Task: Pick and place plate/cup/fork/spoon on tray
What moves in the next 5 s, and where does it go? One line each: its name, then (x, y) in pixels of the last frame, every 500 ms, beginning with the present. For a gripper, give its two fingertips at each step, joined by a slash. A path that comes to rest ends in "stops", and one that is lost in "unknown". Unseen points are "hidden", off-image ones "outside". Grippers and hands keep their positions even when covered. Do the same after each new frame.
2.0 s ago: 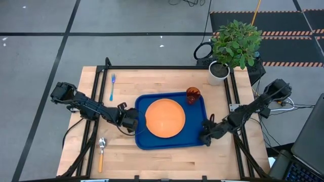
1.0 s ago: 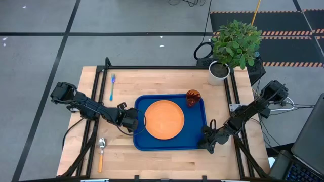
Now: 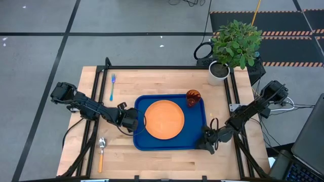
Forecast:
orange plate: (164, 120) (165, 120) (167, 120) (168, 120) (168, 120) (168, 120) (168, 120) (172, 123) stops
robot's right gripper: (193, 148)/(193, 145) (191, 143)/(190, 138) (184, 129)/(184, 123) (176, 127)/(177, 121) (171, 134)/(169, 128) (170, 131)/(169, 126) (178, 130)/(177, 124) (185, 132)/(185, 126) (184, 129)/(184, 123) (184, 124)/(185, 118) (209, 122)/(211, 117)

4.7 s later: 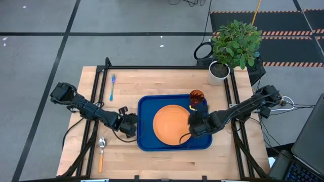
robot's left gripper: (134, 120)/(134, 122) (133, 120)/(134, 123) (133, 120)/(133, 123) (133, 119)/(134, 122) (133, 120)/(134, 122) (133, 120)/(134, 122) (133, 120)/(134, 122) (132, 120)/(133, 123) (130, 119)/(131, 122) (124, 107)/(126, 109) (132, 92)/(133, 94)
robot's right gripper: (193, 121)/(195, 115) (216, 123)/(219, 118) (212, 131)/(215, 126) (208, 134)/(211, 129) (208, 133)/(210, 128) (206, 130)/(208, 125) (205, 129)/(207, 124) (206, 129)/(209, 124) (207, 128)/(209, 123) (192, 116)/(195, 110) (186, 121)/(188, 114)

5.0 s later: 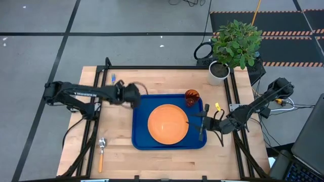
robot's left gripper: (132, 91)/(134, 93) (116, 80)/(118, 82) (111, 86)/(115, 88) (110, 83)/(116, 87) (113, 86)/(113, 86) (112, 87)/(113, 87) (124, 93)/(124, 93) (122, 98)/(122, 98) (119, 98)/(119, 98) (109, 87)/(112, 88) (109, 90)/(114, 91)
robot's right gripper: (186, 121)/(188, 115) (189, 122)/(191, 115) (189, 121)/(191, 115) (189, 122)/(191, 115) (189, 122)/(191, 115) (189, 122)/(191, 115) (190, 119)/(192, 113) (188, 109)/(191, 103) (185, 100)/(188, 94) (184, 98)/(187, 92) (184, 98)/(187, 92)

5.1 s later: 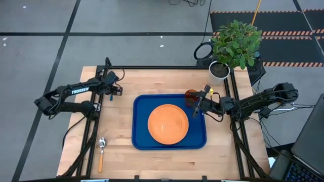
iridescent blue fork: (112, 87) (112, 87) (113, 87) (119, 90) (127, 95) (133, 103) (138, 112) (140, 117) (140, 120) (139, 123) (139, 123)
robot's left gripper: (109, 91)/(114, 91) (111, 91)/(114, 91) (112, 91)/(112, 91) (119, 93)/(119, 93) (125, 100)/(126, 100) (131, 104)/(132, 104) (138, 115)/(139, 115) (139, 122)/(139, 122) (138, 124)/(139, 124) (138, 127)/(140, 127) (138, 127)/(140, 127)
robot's right gripper: (184, 98)/(187, 92) (183, 100)/(186, 94) (183, 101)/(185, 94) (183, 101)/(185, 95) (183, 108)/(185, 102) (183, 109)/(184, 103) (184, 115)/(184, 109) (185, 119)/(185, 113) stops

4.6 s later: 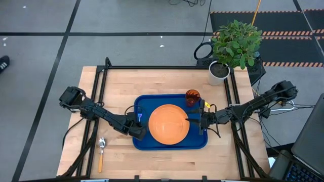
robot's left gripper: (138, 127)/(140, 127) (138, 127)/(140, 127) (136, 124)/(138, 124) (126, 140)/(128, 140) (104, 153)/(107, 153) (103, 154)/(105, 154) (100, 156)/(102, 156) (100, 154)/(102, 155) (98, 154)/(105, 155) (97, 153)/(103, 154) (95, 155)/(100, 156)

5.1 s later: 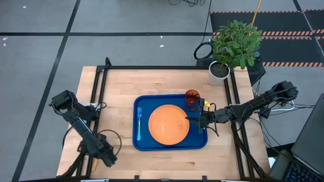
robot's left gripper: (90, 153)/(95, 154) (93, 152)/(99, 153) (94, 152)/(99, 154) (96, 148)/(101, 149) (98, 147)/(102, 149) (100, 149)/(101, 149) (108, 148)/(108, 148) (104, 143)/(107, 144) (101, 138)/(106, 140) (98, 134)/(103, 137) (100, 137)/(101, 137)

